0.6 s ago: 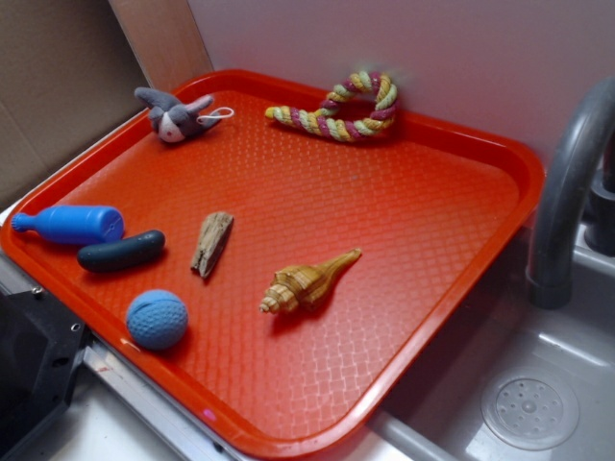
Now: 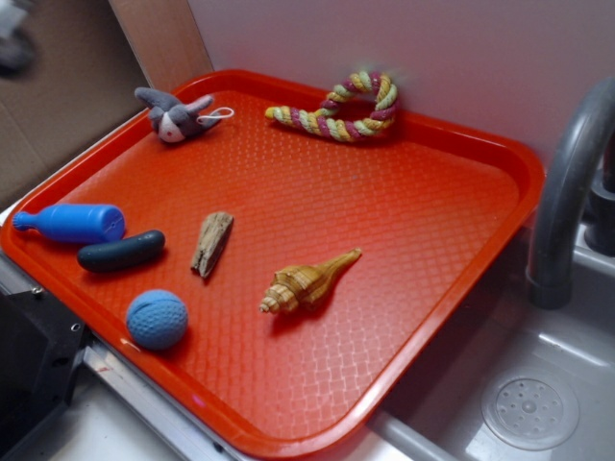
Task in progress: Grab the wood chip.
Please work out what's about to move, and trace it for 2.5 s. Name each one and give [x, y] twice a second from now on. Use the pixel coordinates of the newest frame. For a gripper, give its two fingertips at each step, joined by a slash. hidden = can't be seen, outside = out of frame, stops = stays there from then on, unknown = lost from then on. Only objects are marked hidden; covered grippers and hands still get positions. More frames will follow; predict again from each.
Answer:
brown wood chip: [211, 244] [211, 244] [211, 244] [208, 245] [188, 243] [141, 139]
dark green toy pickle: [122, 253] [111, 260] [101, 268] [101, 273] stops
robot's right gripper: outside [106, 161]/[177, 157] [179, 226]/[240, 227] [203, 230]/[257, 231] [208, 233]/[242, 233] [165, 142]/[189, 150]

